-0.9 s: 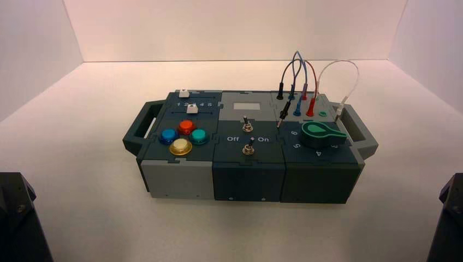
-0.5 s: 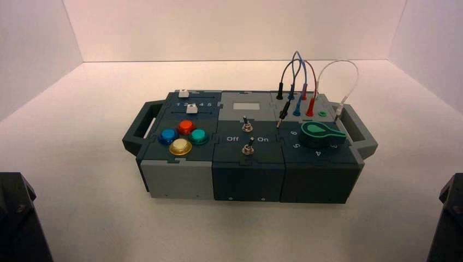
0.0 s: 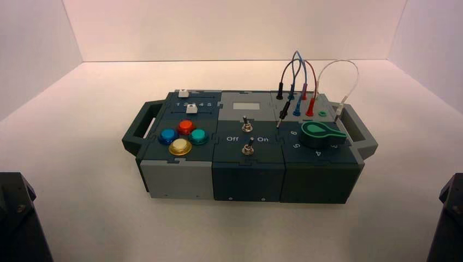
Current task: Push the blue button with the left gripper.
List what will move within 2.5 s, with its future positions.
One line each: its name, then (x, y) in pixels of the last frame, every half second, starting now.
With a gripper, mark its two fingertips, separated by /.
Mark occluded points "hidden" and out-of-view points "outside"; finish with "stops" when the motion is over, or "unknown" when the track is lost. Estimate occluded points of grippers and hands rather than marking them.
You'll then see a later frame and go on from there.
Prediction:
robot's left gripper: outside (107, 9)/(107, 9) (109, 42)/(109, 42) (139, 82)/(139, 82) (164, 105)/(164, 105) (172, 123)/(172, 123)
robot's right gripper: outside outside (326, 37)/(326, 37) (310, 44)/(310, 44) (308, 50)/(308, 50) (308, 51)/(308, 51)

